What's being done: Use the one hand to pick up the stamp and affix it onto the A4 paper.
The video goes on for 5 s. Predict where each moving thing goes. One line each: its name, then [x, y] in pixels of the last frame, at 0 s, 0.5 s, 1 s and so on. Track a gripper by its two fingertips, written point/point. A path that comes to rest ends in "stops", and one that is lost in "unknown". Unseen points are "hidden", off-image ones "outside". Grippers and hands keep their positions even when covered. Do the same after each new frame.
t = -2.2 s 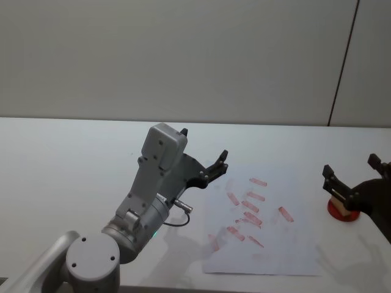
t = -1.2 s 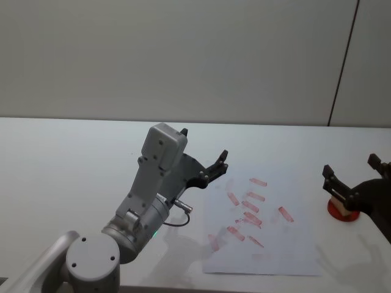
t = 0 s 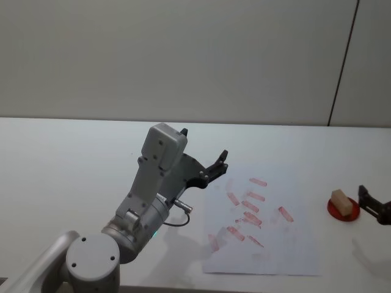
robot's right gripper: [360, 190]/outside [363, 192]/outside [352, 194]/outside [341, 196]/[379, 190] [332, 198]/[369, 192] [327, 200]/[363, 193] [325, 203]/[361, 196] [325, 205]/[359, 199] [332, 204]/[351, 201] [338, 203]/[346, 202] [340, 202]/[349, 201]

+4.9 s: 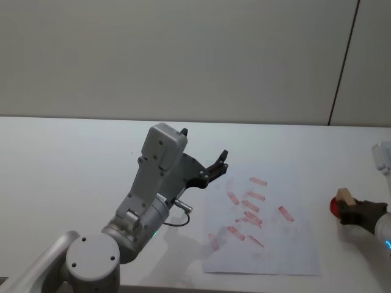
wooden stamp block: [346, 201] [351, 200] [354, 203] [355, 204] [356, 204] [356, 206] [354, 206] [350, 197] [340, 183] [326, 178] [312, 176]
robot's right gripper: [339, 203]/[347, 201] [346, 201]/[354, 200] [348, 206]/[356, 206] [348, 205]/[356, 204] [350, 205]/[358, 205] [349, 209]/[357, 209] [348, 210]/[356, 209] [344, 198]/[352, 197] [336, 183]/[344, 182] [319, 180]/[327, 178] [306, 180]/[314, 178]

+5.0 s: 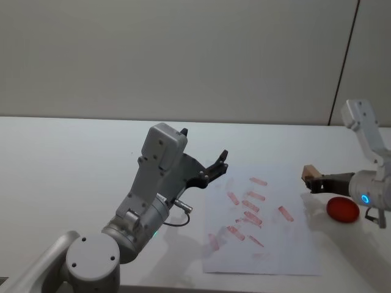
wooden stamp block: [312, 176] [298, 180] [294, 184] [292, 187] [291, 190] [291, 194] [291, 197] [292, 198] [294, 201] stops
robot's right gripper: [306, 180]/[314, 178] [294, 183]/[301, 181] [290, 188]/[297, 186] [288, 190]/[295, 188] [286, 194]/[293, 191] [287, 198]/[294, 196] [287, 201]/[294, 199] [289, 204]/[296, 201] [291, 209]/[298, 206] [291, 213]/[298, 211] [291, 208]/[298, 206]

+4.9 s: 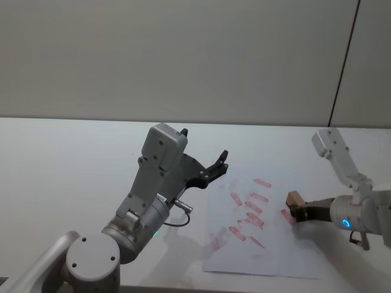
wooden stamp block: [296, 202] [296, 183] [305, 164] [324, 166] [341, 177] [349, 185] [350, 194] [349, 199] [346, 203] stops
robot's right gripper: [291, 211]/[298, 208] [290, 188]/[297, 186] [299, 166]/[306, 164] [319, 172]/[327, 171] [337, 183]/[345, 182] [345, 190]/[353, 189] [344, 199]/[352, 198] [343, 203]/[351, 202] [338, 205]/[353, 203] [330, 206]/[361, 201] [323, 192]/[358, 185]

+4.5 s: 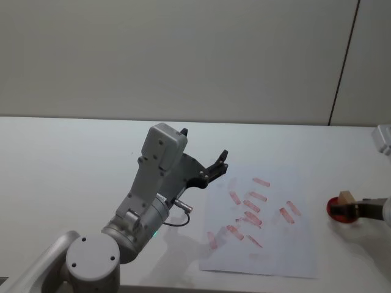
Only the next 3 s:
robot's right gripper: [330, 206]/[361, 201] [323, 192]/[358, 185] [310, 172]/[343, 162] [288, 172]/[319, 157] [278, 178]/[307, 160] [275, 179]/[304, 161] [274, 180]/[303, 161]

